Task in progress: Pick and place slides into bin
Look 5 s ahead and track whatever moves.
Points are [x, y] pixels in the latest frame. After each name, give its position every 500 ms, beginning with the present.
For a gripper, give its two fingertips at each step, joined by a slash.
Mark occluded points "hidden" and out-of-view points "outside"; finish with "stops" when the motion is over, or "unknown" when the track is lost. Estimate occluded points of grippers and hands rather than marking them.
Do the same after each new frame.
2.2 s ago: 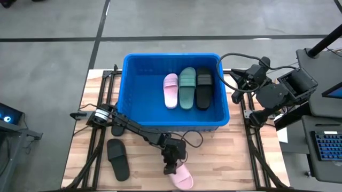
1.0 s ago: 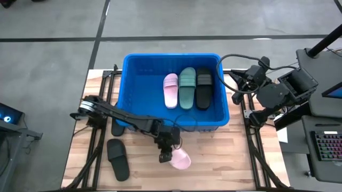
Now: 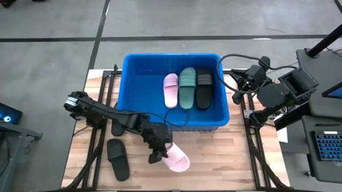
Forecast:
large pink slide: [170, 153] [185, 130] [190, 106] [188, 81] [188, 69] [188, 68] [188, 66] [189, 65] [190, 65] [198, 61] [203, 58]
robot's left gripper: [167, 156]/[167, 156] [184, 143]/[184, 143] [195, 107]/[195, 107] [189, 79]/[189, 79] [189, 74]/[189, 74] [189, 75]/[189, 75] [189, 74]/[189, 74] [189, 74]/[189, 74] [190, 75]/[190, 75] [191, 77]/[191, 78] [172, 66]/[177, 78]
robot's right gripper: [229, 73]/[231, 71] [229, 73]/[231, 71] [225, 82]/[227, 80] [215, 90]/[218, 80] [203, 83]/[206, 74] [198, 81]/[201, 72] [201, 80]/[205, 71] [199, 77]/[203, 68] [199, 77]/[201, 72] [200, 74]/[200, 74] [208, 65]/[208, 65]

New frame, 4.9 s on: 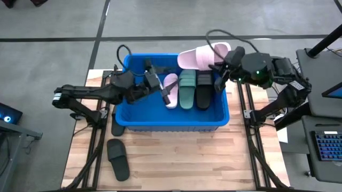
large pink slide: [204, 57] [196, 68] [194, 73] [195, 75] [194, 79] [190, 84] [188, 83] [183, 79] [176, 81] [169, 85] [168, 85]
robot's left gripper: [175, 66]/[181, 77] [175, 69]/[178, 78] [183, 68]/[185, 74] [178, 64]/[181, 72] [187, 74]/[188, 81] [189, 72]/[189, 79] [189, 73]/[189, 74] [183, 67]/[183, 67] [175, 67]/[176, 67] [166, 72]/[166, 72] [167, 75]/[167, 75]
robot's right gripper: [209, 66]/[209, 66] [204, 69]/[204, 69] [202, 75]/[202, 75] [207, 72]/[207, 72] [204, 75]/[204, 75] [199, 78]/[199, 78] [197, 78]/[197, 78] [193, 71]/[194, 70] [198, 58]/[201, 55] [210, 52]/[214, 48] [226, 45]/[230, 42]

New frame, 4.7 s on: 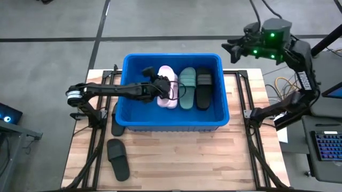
robot's left gripper: [163, 75]/[163, 75] [167, 74]/[167, 74] [166, 75]/[166, 75] [169, 79]/[169, 79] [171, 80]/[172, 82] [172, 80]/[174, 86] [172, 80]/[174, 87] [172, 80]/[174, 87] [165, 85]/[166, 94] [144, 85]/[146, 93] [129, 95]/[132, 102]
robot's right gripper: [221, 46]/[226, 42] [225, 48]/[230, 44] [226, 52]/[231, 48] [226, 52]/[231, 48] [226, 52]/[231, 48] [226, 51]/[231, 48] [226, 51]/[231, 48] [226, 51]/[231, 48] [226, 52]/[231, 48] [221, 55]/[225, 51] [216, 61]/[220, 57]

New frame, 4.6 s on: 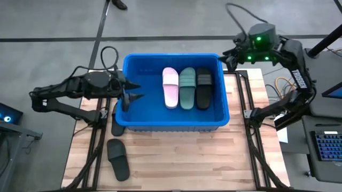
robot's left gripper: [141, 86]/[143, 94] [128, 97]/[131, 104] [114, 95]/[117, 103] [109, 99]/[111, 107] [110, 111]/[112, 118] [115, 111]/[116, 118] [129, 118]/[128, 128] [122, 137]/[123, 147] [115, 158]/[117, 166] [111, 153]/[115, 160] [109, 148]/[113, 154]
robot's right gripper: [218, 58]/[222, 54] [216, 61]/[220, 57] stops

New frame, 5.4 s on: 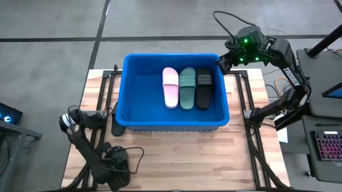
plain black slide: [120, 166] [132, 171] [159, 156] [169, 122] [164, 108] [158, 93] [154, 85] stops
robot's left gripper: [114, 157]/[115, 157] [133, 161]/[133, 161] [163, 143]/[163, 143] [169, 108]/[169, 108] [169, 90]/[169, 90] [158, 77]/[158, 77] [150, 75]/[150, 75] [150, 78]/[150, 78] [151, 77]/[151, 77] [152, 74]/[152, 74] [153, 78]/[153, 78]

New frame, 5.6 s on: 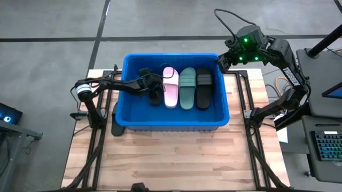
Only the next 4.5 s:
robot's left gripper: [154, 79]/[154, 79] [155, 79]/[156, 79] [158, 77]/[159, 83] [154, 79]/[155, 87] [157, 78]/[160, 87] [148, 88]/[149, 94] [126, 100]/[129, 105] [121, 99]/[123, 108] [119, 103]/[119, 114] [119, 112]/[121, 123]

